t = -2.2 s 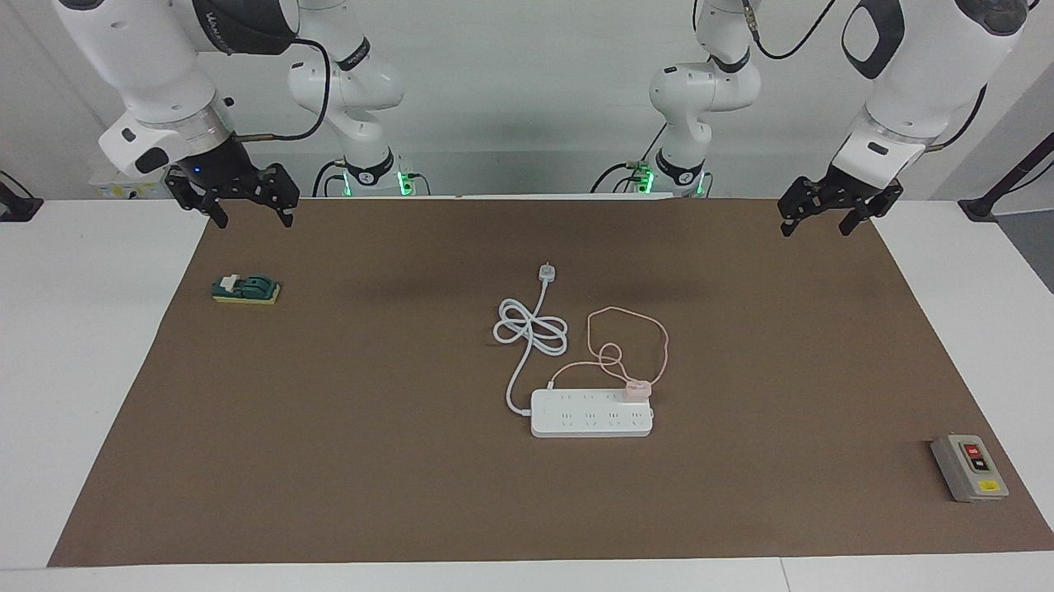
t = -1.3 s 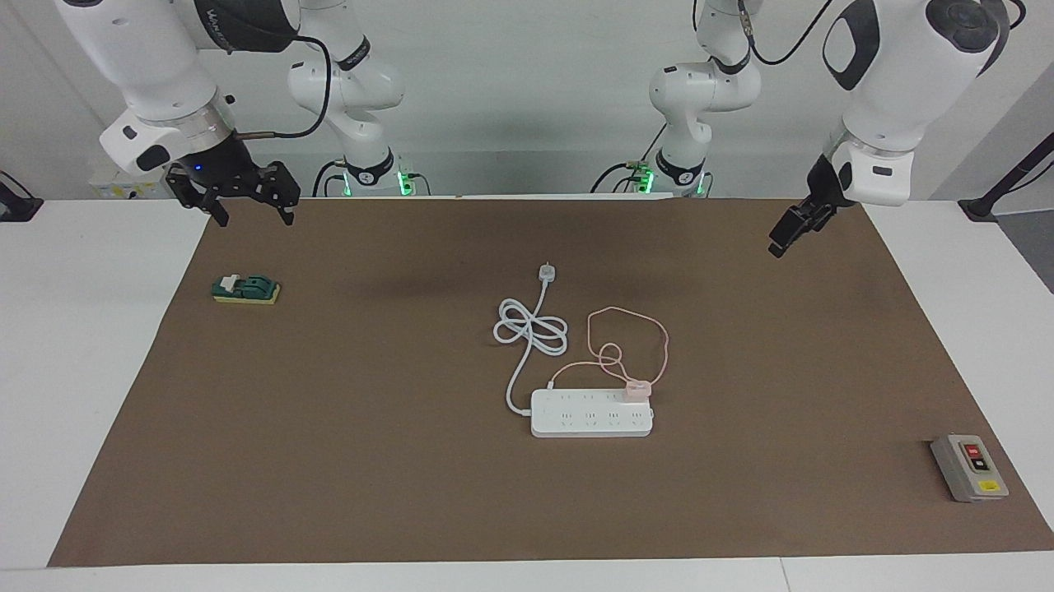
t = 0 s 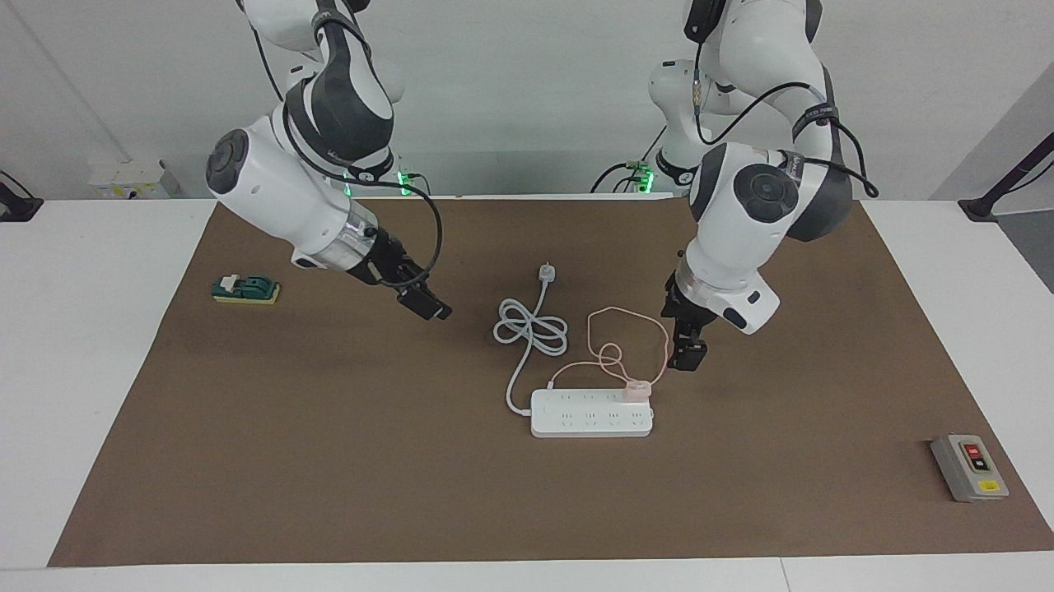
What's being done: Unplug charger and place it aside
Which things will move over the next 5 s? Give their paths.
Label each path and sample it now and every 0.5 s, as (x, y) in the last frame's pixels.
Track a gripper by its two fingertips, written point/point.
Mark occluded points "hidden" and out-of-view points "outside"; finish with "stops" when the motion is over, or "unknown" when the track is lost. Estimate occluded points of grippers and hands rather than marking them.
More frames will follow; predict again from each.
robot's left gripper: (673, 368)/(665, 322) (660, 395)/(652, 349) (649, 408)/(643, 362) (643, 415)/(637, 370) (641, 412)/(637, 372) (638, 400)/(637, 387) stops
robot's right gripper: (441, 288)/(458, 324) (504, 332)/(511, 378) (530, 361)/(536, 409) (556, 383)/(563, 429) (558, 390)/(566, 435) (560, 385)/(569, 430) (559, 383)/(571, 426) (553, 389)/(566, 431) stops

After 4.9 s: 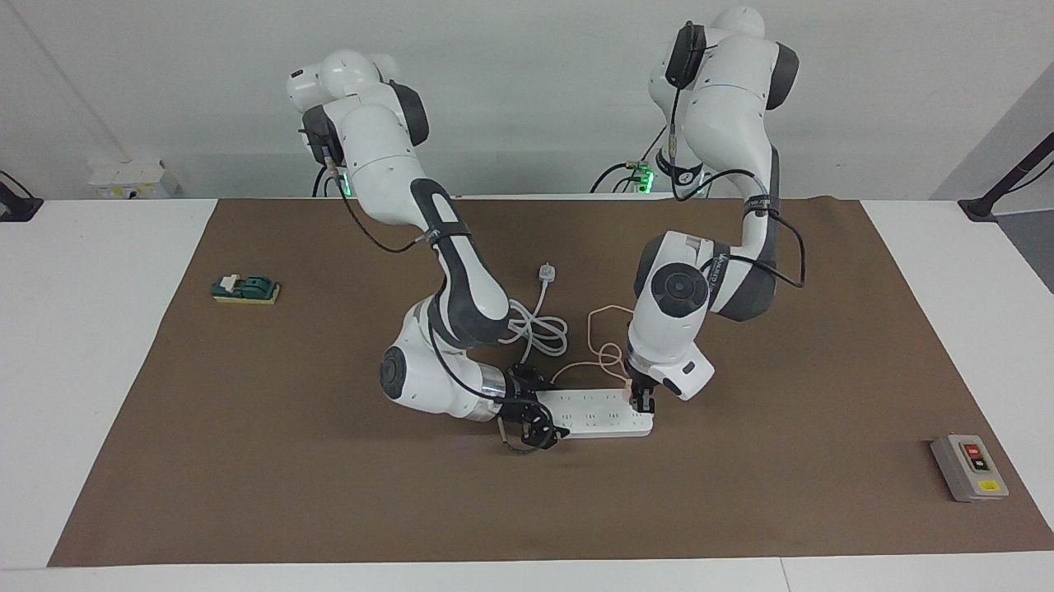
pink charger: (637, 390) (637, 390) (637, 390) (643, 382) (660, 359) (727, 337) (765, 324) (779, 316) (770, 311) (759, 321) (751, 334)
robot's left gripper: (638, 400)/(637, 387) (638, 401)/(637, 387) (638, 400)/(637, 387) (639, 399)/(638, 386) (666, 362)/(666, 348) (726, 338)/(734, 326) (779, 331)/(793, 326) (769, 314)/(782, 313) (763, 303)/(774, 304) (740, 309)/(758, 311) (749, 306)/(783, 311)
robot's right gripper: (553, 392)/(565, 432) (553, 392)/(565, 432) (553, 392)/(565, 433) (553, 392)/(565, 433) (553, 392)/(565, 433) (553, 393)/(565, 433) (553, 393)/(564, 436) (545, 403)/(551, 449) (534, 392)/(540, 439) (488, 369)/(501, 413) (402, 338)/(430, 372)

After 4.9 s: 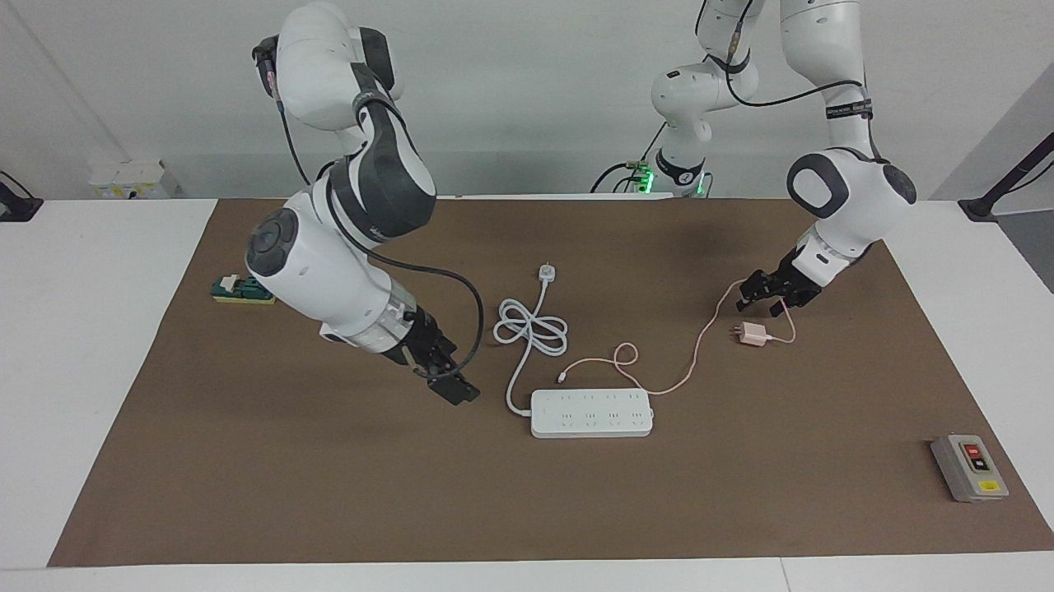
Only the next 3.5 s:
robot's left gripper: (745, 307)/(779, 312) (783, 283)/(821, 290) (846, 231)/(892, 226) (825, 231)/(871, 214) (821, 223)/(869, 207) (781, 218)/(833, 209) (763, 229)/(816, 227) (765, 228)/(819, 227)
robot's right gripper: (424, 344)/(448, 381) (332, 327)/(378, 344) (253, 313)/(315, 310) (223, 250)/(289, 244) (226, 216)/(286, 211) stops

